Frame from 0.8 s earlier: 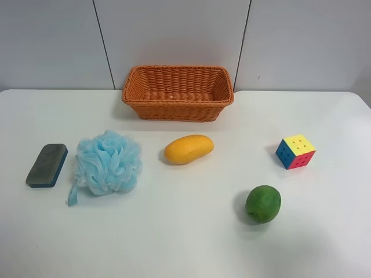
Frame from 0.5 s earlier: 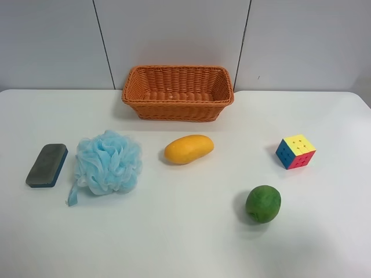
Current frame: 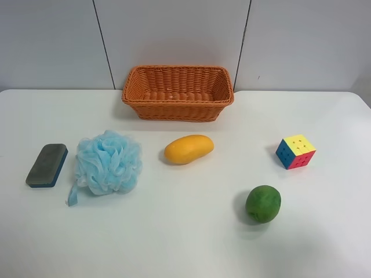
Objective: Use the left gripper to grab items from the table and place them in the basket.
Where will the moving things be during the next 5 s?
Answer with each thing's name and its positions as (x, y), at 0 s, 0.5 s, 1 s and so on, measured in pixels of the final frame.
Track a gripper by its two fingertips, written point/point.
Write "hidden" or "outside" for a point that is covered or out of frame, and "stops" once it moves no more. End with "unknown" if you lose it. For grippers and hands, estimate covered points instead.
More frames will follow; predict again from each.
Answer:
blue bath loofah: (108, 163) (108, 163) (108, 163) (108, 163) (108, 163) (109, 165) (110, 165) (110, 165) (99, 133) (113, 103) (149, 74)
black left gripper: outside outside outside (0, 127)/(28, 133) (47, 147)/(99, 151) (79, 163)/(123, 163) (93, 168)/(124, 170) (96, 168)/(121, 170) (83, 134)/(109, 138) (96, 104)/(121, 108) (134, 77)/(155, 81)

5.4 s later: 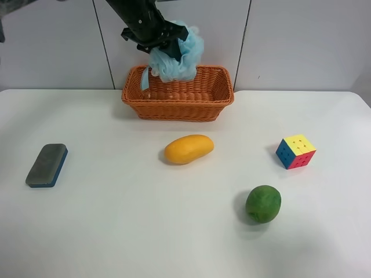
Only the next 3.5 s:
blue bath loofah: (176, 53) (179, 65) (183, 77) (185, 86) stops
black left gripper: (162, 58)/(180, 62) (159, 61)/(182, 65) (156, 63)/(185, 69) (142, 53)/(178, 60) (58, 50)/(104, 59) outside outside outside

